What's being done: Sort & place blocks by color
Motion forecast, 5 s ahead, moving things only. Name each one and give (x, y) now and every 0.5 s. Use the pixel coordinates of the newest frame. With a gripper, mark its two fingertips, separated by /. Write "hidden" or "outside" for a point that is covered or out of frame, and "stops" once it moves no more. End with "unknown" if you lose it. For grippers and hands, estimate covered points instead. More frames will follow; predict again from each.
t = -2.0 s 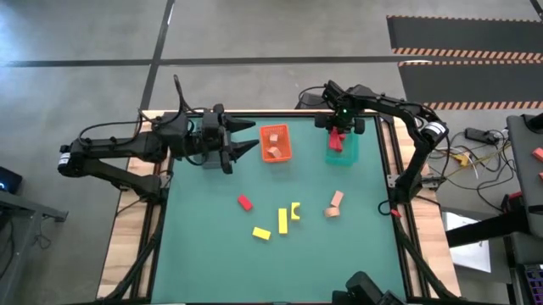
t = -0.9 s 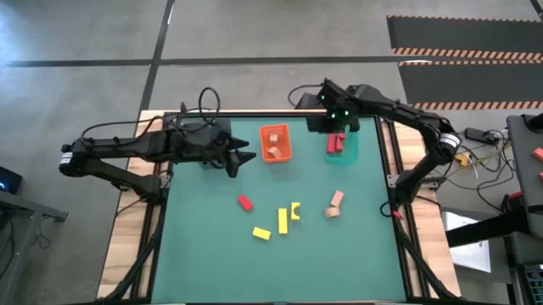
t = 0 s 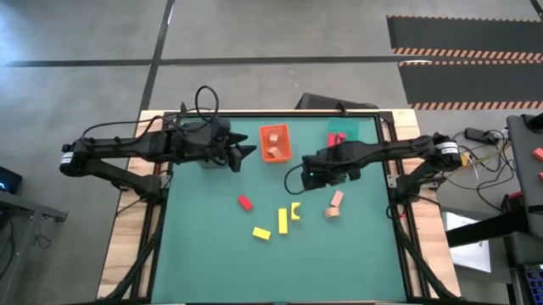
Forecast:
flat wooden block: (337, 199) (337, 199) (337, 199) (337, 199) (335, 199) (334, 192) (315, 161) (304, 147) (297, 146) (291, 147) (289, 148)
robot's left gripper: (248, 137)/(255, 146) (247, 138)/(255, 146) (247, 137)/(255, 147) (247, 135)/(255, 144) (246, 134)/(254, 143) (247, 133)/(256, 142) (260, 144)/(262, 156) (271, 147)/(272, 158) (291, 157)/(289, 167) (293, 153)/(291, 162) (292, 152)/(291, 160)
robot's right gripper: (321, 183)/(327, 182) (327, 189)/(338, 188) (330, 196)/(343, 196) (331, 197)/(343, 198) (332, 198)/(337, 199) (329, 192)/(334, 193) (311, 159)/(314, 158) (302, 143)/(302, 140) (295, 141)/(295, 137) (290, 146)/(289, 142) (288, 149)/(288, 145)

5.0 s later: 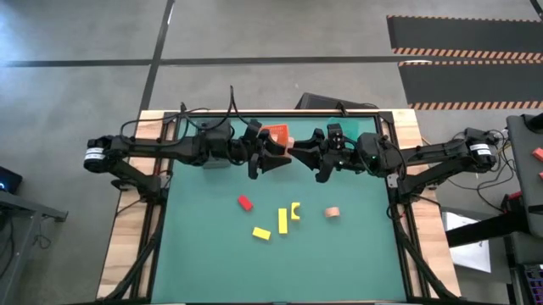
flat wooden block: (289, 148) (289, 150) (284, 151) (271, 145) (264, 141) hidden hidden hidden hidden (275, 144) (275, 144)
robot's left gripper: (292, 152)/(291, 160) (292, 156)/(291, 160) (285, 160)/(286, 164) (267, 153)/(270, 156) (262, 142)/(265, 147) (272, 144)/(274, 149) (270, 142)/(272, 147) (269, 140)/(271, 146) (268, 139)/(271, 147) (261, 147)/(265, 155) (248, 171)/(251, 180)
robot's right gripper: (288, 149)/(288, 145) (288, 151)/(287, 145) (298, 149)/(299, 141) (310, 145)/(313, 138) (317, 142)/(320, 134) (317, 142)/(320, 134) (316, 143)/(319, 136) (315, 143)/(319, 135) (315, 143)/(319, 135) (315, 145)/(318, 137) (315, 146)/(319, 140)

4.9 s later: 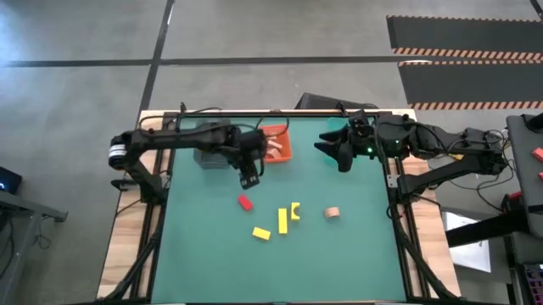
short yellow block: (261, 233) (261, 233) (261, 233) (261, 233) (262, 233) (260, 228) (241, 179) hidden hidden hidden hidden
robot's left gripper: (251, 166)/(254, 174) (251, 201)/(250, 211) (255, 230)/(251, 240) (262, 228)/(259, 238) (260, 229)/(258, 237) (260, 228)/(258, 234) (238, 178)/(241, 183) (215, 143)/(220, 145) (211, 143)/(217, 144) (214, 143)/(219, 144) (212, 141)/(220, 141)
robot's right gripper: (315, 145)/(318, 138) (311, 156)/(317, 151) (307, 159)/(313, 153) stops

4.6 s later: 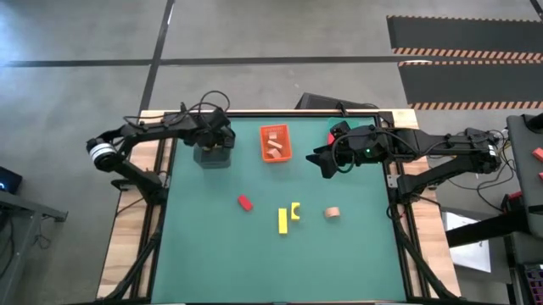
yellow arch block: (295, 211) (295, 211) (295, 211) (295, 211) (295, 211) (295, 211) (296, 211) (297, 211) (298, 212) (293, 190) (285, 176)
robot's left gripper: (214, 142)/(220, 143) (211, 141)/(220, 141) (213, 139)/(224, 139) (219, 138)/(228, 140) (226, 138)/(235, 140) (225, 136)/(234, 138) (225, 135)/(233, 138) (225, 135)/(234, 138) (225, 135)/(234, 138) (231, 128)/(238, 131) (240, 123)/(245, 127)
robot's right gripper: (307, 158)/(312, 152) (307, 158)/(312, 152) (304, 162)/(310, 158) (296, 175)/(303, 173) (286, 186)/(296, 184) (289, 207)/(298, 205) (290, 213)/(299, 210) (293, 217)/(301, 213) (296, 216)/(297, 216) (292, 197)/(292, 197) (280, 173)/(280, 173)

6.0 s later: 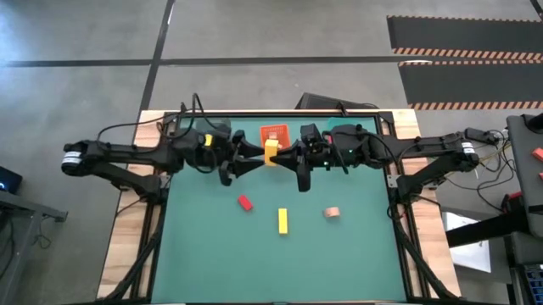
yellow arch block: (271, 152) (271, 152) (271, 152) (268, 152) (264, 151) (260, 149) (221, 138) hidden hidden hidden (216, 154)
robot's left gripper: (267, 152)/(265, 161) (271, 152)/(269, 161) (270, 155)/(269, 157) (270, 156)/(270, 157) (269, 155)/(268, 156) (265, 155)/(265, 156) (218, 143)/(218, 144) (210, 146)/(210, 147) stops
robot's right gripper: (271, 156)/(271, 156) (271, 156)/(271, 156) (271, 157)/(271, 156) (271, 158)/(272, 155) (278, 157)/(279, 154) (291, 155)/(291, 152) (296, 154)/(297, 151) stops

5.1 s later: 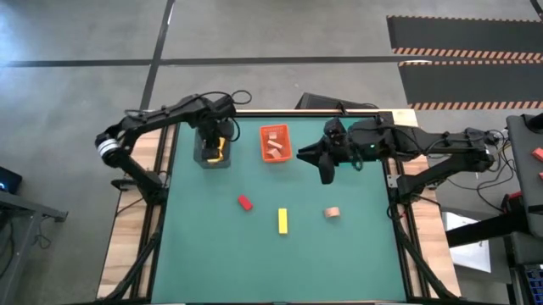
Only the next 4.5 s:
rounded wooden block: (332, 212) (332, 212) (332, 212) (332, 212) (332, 212) (332, 212) (298, 162) (285, 148) (278, 143) (274, 140)
robot's left gripper: (215, 143)/(215, 146) (227, 144)/(228, 147) (231, 147)/(233, 150) (233, 151)/(235, 154) (237, 148)/(238, 151) stops
robot's right gripper: (297, 155)/(298, 153) (316, 183)/(318, 181) (330, 209)/(330, 203) (334, 217)/(332, 209) (332, 216)/(331, 207) (330, 215)/(330, 210) (299, 175)/(300, 171) (279, 130)/(282, 127) stops

